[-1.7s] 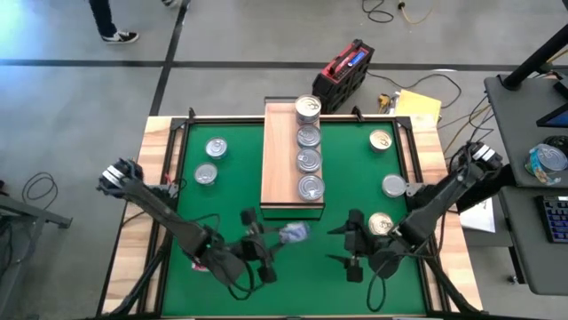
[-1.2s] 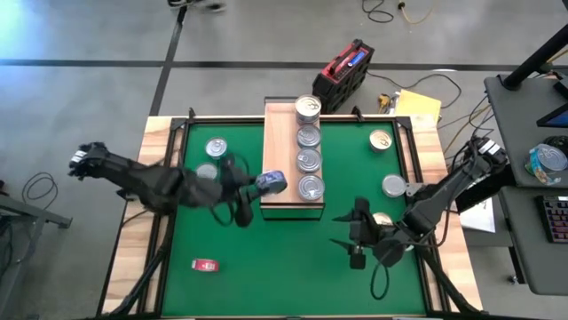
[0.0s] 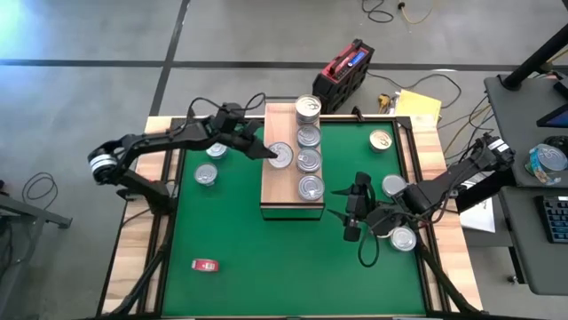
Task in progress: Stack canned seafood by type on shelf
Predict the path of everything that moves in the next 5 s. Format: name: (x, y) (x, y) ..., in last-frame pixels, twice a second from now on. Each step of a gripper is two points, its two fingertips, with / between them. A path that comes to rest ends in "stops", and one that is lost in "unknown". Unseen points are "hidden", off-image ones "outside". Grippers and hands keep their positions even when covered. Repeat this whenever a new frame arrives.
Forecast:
robot's left gripper: (275, 156)/(277, 157) (275, 154)/(276, 155) (274, 154)/(276, 155) (274, 153)/(276, 155) (274, 151)/(277, 153) (273, 151)/(277, 153) (271, 148)/(276, 150) (267, 139)/(273, 144) (271, 150)/(273, 155) (273, 165)/(273, 165) (273, 176)/(273, 176)

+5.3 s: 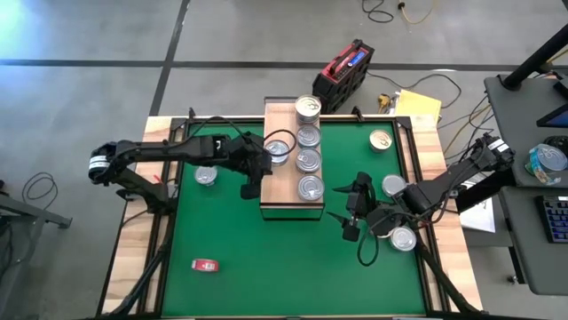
blue-labelled pull-tab can: (277, 153) (277, 153) (278, 152) (281, 149) (281, 149) (282, 148) (282, 147) (282, 145) (282, 139) stops
robot's left gripper: (271, 174)/(271, 174) (263, 165)/(263, 165) (266, 159)/(266, 159) (269, 159)/(269, 159) (278, 170)/(278, 170) (281, 168)/(281, 168) (282, 165)/(282, 165) (281, 158)/(281, 158) (279, 153)/(279, 153) (278, 151)/(278, 151) (273, 160)/(273, 160)

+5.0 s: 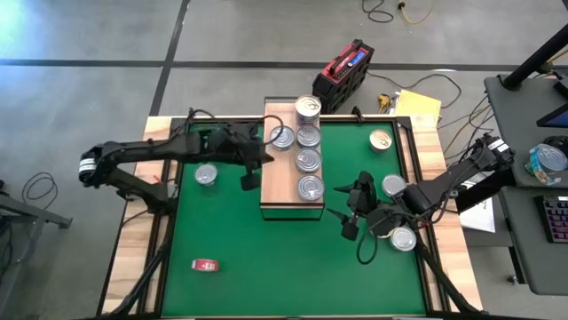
robot's left gripper: (273, 160)/(273, 160) (271, 186)/(271, 186) (270, 205)/(270, 205) (264, 211)/(264, 211) (262, 210)/(262, 210) (262, 202)/(262, 202) (261, 196)/(261, 196) (257, 183)/(257, 183) stops
robot's right gripper: (327, 207)/(333, 189) (327, 199)/(334, 184) (339, 189)/(347, 179) (342, 191)/(351, 181) (360, 185)/(369, 179) (370, 185)/(375, 183) (383, 185)/(383, 184) (392, 184)/(392, 184) (394, 183)/(394, 183) (387, 180)/(387, 180) (393, 180)/(393, 180)

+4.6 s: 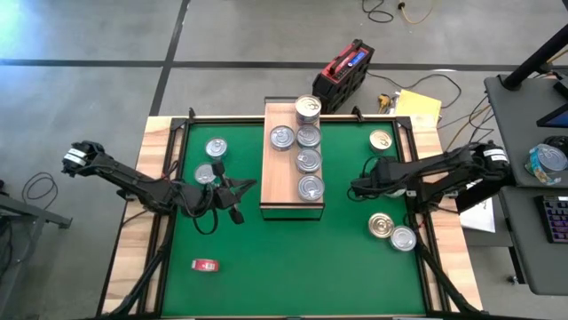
plain-topped silver can: (393, 186) (392, 186) (391, 186) (388, 185) (379, 184) (373, 184) (364, 191) (359, 195) hidden (356, 196) (355, 196)
robot's right gripper: (389, 180)/(390, 180) (392, 181)/(393, 181) (389, 184)/(389, 184) (381, 185)/(382, 185) (371, 183)/(371, 183) (364, 185)/(364, 185) (356, 193)/(356, 193) (349, 198)/(349, 198) (347, 201)/(347, 201) (346, 191)/(346, 191) (363, 190)/(363, 190)

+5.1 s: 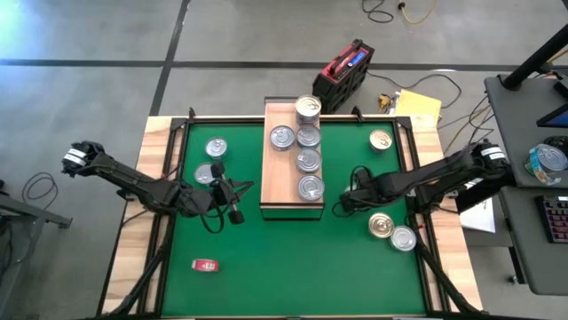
plain-topped silver can: (355, 196) (353, 198) (349, 206) (345, 219) (343, 229) (343, 231) (342, 233) (338, 241) (333, 251) stops
robot's left gripper: (254, 183)/(254, 183) (254, 183)/(254, 183) (254, 183)/(254, 183) (254, 183)/(254, 183) (254, 183)/(254, 183) (257, 189)/(257, 189) (257, 189)/(257, 189) (258, 191)/(258, 191) (262, 212)/(262, 212) (280, 235)/(280, 235) (293, 253)/(293, 253)
robot's right gripper: (359, 194)/(360, 194) (355, 203)/(355, 203) (350, 213)/(350, 213) (349, 227)/(349, 226) (346, 237)/(347, 237) (346, 226)/(346, 226) (345, 228)/(345, 228) (335, 244)/(335, 244) (333, 249)/(333, 249) (340, 251)/(340, 251) (341, 252)/(341, 252)

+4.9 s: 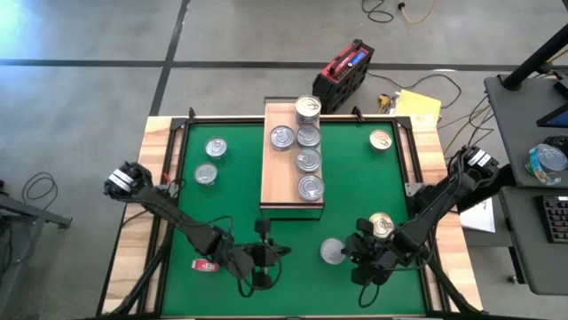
robot's left gripper: (292, 250)/(292, 250) (302, 264)/(302, 264) (312, 267)/(312, 267) (312, 268)/(312, 268) (315, 270)/(315, 270) (317, 270)/(317, 270) (324, 271)/(324, 271) (323, 267)/(323, 267) stops
robot's right gripper: (341, 252)/(341, 251) (342, 240)/(342, 240) (343, 238)/(343, 238) (342, 240)/(343, 240) (345, 243)/(345, 243) (342, 247)/(345, 238) (340, 249)/(344, 236) (335, 252)/(339, 239) (328, 259)/(331, 247) (329, 261)/(331, 250) (332, 263)/(333, 252)

